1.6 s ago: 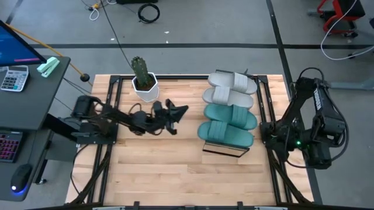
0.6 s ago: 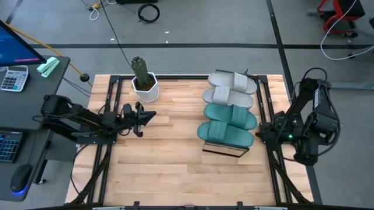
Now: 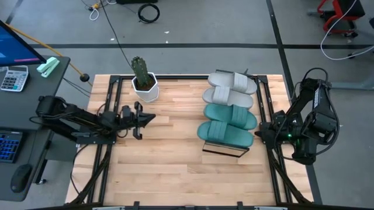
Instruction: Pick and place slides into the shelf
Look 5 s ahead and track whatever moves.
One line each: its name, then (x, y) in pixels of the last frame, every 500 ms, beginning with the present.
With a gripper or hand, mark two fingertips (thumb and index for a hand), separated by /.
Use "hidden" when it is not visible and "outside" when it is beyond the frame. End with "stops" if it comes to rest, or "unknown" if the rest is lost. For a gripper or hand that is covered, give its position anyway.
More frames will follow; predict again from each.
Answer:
robot's left gripper: (155, 115)/(155, 115) (151, 115)/(151, 115) (146, 115)/(146, 115) (141, 113)/(141, 113) (139, 110)/(139, 110) (141, 112)/(141, 112) (145, 116)/(145, 116) stops

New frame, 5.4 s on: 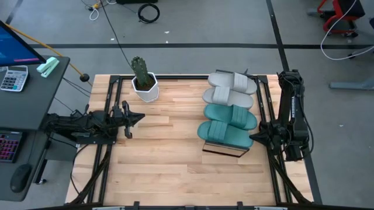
black wire shoe rack: (229, 116) (229, 116) (229, 116) (225, 115) (221, 114) (219, 113) stops
white slide sandal: (233, 82) (233, 82) (233, 82) (231, 82) (229, 83) (226, 82) (225, 81) stops
white slide sandal: (228, 97) (228, 97) (228, 97) (225, 97) (221, 97) (218, 96) (217, 95) stops
teal slide sandal: (231, 116) (231, 116) (231, 116) (226, 115) (221, 115) (217, 113) stops
teal slide sandal: (225, 134) (225, 134) (225, 134) (219, 133) (213, 132) (209, 131) stops
robot's right gripper: (250, 137)/(250, 137) (249, 135)/(249, 135) (249, 135)/(249, 134) (250, 145)/(250, 145) (237, 149)/(237, 149) (236, 147)/(236, 147) (237, 141)/(237, 141) (235, 134)/(235, 134) (236, 131)/(236, 131) (233, 126)/(233, 126) (232, 126)/(232, 125)

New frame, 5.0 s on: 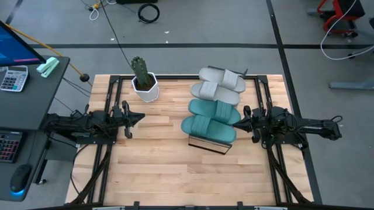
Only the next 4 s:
human hand: outside outside outside outside outside (5, 177)/(19, 172) (14, 172)/(26, 169) stops

